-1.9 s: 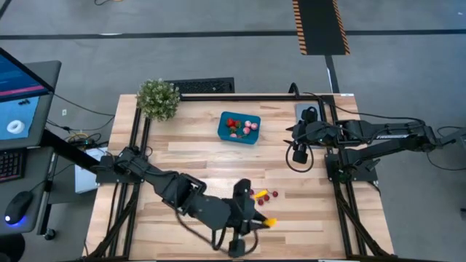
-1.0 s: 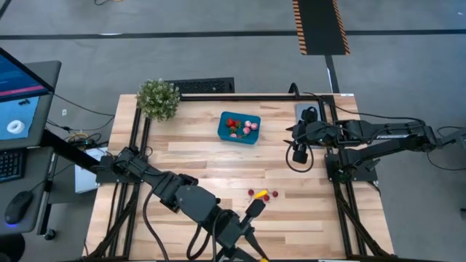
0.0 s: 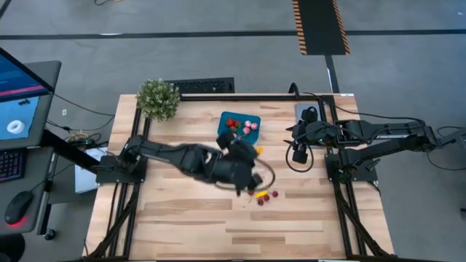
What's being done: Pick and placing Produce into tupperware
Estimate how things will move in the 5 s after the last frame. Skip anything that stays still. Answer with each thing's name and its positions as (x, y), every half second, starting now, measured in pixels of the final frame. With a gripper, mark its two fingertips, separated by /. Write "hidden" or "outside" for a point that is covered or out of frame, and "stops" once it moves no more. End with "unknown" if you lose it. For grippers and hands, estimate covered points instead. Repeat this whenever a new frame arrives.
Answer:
yellow pepper: (258, 151) hidden hidden hidden hidden hidden hidden (240, 130) stops
robot's left gripper: (257, 150)/(258, 152) (244, 120)/(246, 121) (244, 120)/(246, 121) (238, 127)/(239, 128) (235, 129)/(237, 131) (236, 128)/(240, 132) (249, 139)/(253, 145) (253, 168)/(256, 175) (249, 179)/(252, 186) (252, 181)/(253, 189) (252, 183)/(253, 191)

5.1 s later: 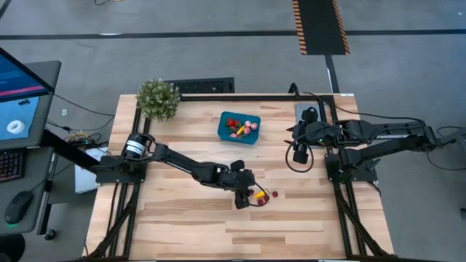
red cherry: (251, 192) hidden hidden hidden hidden (277, 194) (289, 229) hidden hidden hidden (259, 162)
robot's left gripper: (253, 183)/(254, 191) (253, 186)/(254, 193) (252, 188)/(252, 194) (251, 188)/(252, 193) (259, 188)/(260, 193) (283, 192)/(284, 198) (295, 226)/(292, 234) outside outside (279, 193)/(281, 201) (255, 141)/(259, 146)

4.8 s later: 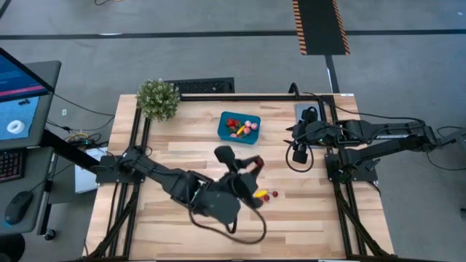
red cherry: (259, 162) hidden hidden hidden hidden hidden hidden (237, 123) stops
red cherry: (261, 202) (261, 202) (261, 202) (261, 202) (261, 202) (261, 202) (261, 202) (261, 202) (261, 202) (263, 208) (269, 223)
red cherry: (267, 198) (267, 198) (267, 198) (267, 198) (267, 198) (267, 198) (267, 198) (267, 198) (267, 198) (268, 200) (270, 207)
robot's left gripper: (260, 157)/(263, 162) (251, 125)/(255, 129) (240, 120)/(243, 123) (235, 124)/(238, 126) (235, 124)/(240, 128) (244, 127)/(250, 133) (256, 161)/(260, 171) (259, 173)/(263, 182) (256, 180)/(259, 190) (260, 183)/(262, 193) (262, 184)/(265, 193)

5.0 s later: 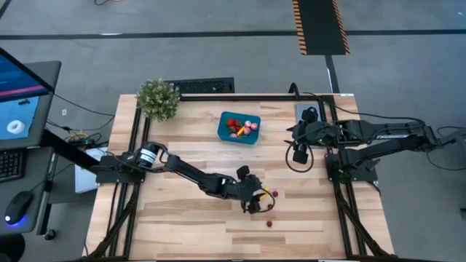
yellow pepper: (264, 194) (265, 194) (265, 193) (265, 192) hidden hidden hidden (269, 204) hidden hidden hidden
robot's left gripper: (262, 184)/(265, 193) (261, 183)/(265, 192) (263, 184)/(266, 193) (263, 186)/(265, 190) (265, 187)/(266, 189) (273, 183)/(275, 185) (273, 186)/(275, 189) (271, 201)/(273, 204) (279, 259)/outside outside outside

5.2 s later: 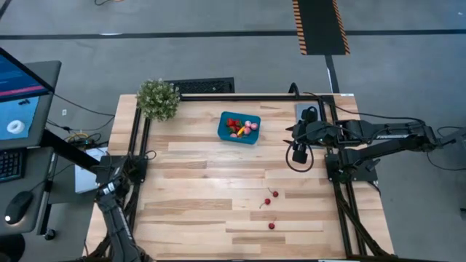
yellow pepper: hidden hidden hidden (235, 227) (235, 215) (260, 162) hidden hidden hidden hidden hidden
robot's left gripper: outside outside outside (236, 225)/(238, 228) (238, 211)/(240, 214) (260, 158)/(263, 160) (256, 129)/(258, 131) (242, 136)/(243, 137) (253, 128)/(255, 129) (246, 123)/(248, 124) (244, 123)/(249, 126)

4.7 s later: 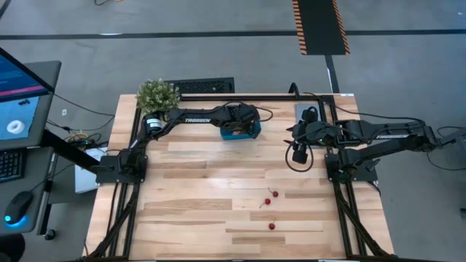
robot's left gripper: (245, 124)/(247, 125) (243, 122)/(250, 127) (254, 141)/(259, 149) (271, 181)/(275, 193) (275, 195)/(277, 208) (266, 194)/(269, 207) (266, 196)/(268, 207) (266, 197)/(268, 203) (268, 197)/(269, 202) (268, 196)/(270, 201) (271, 195)/(273, 200)

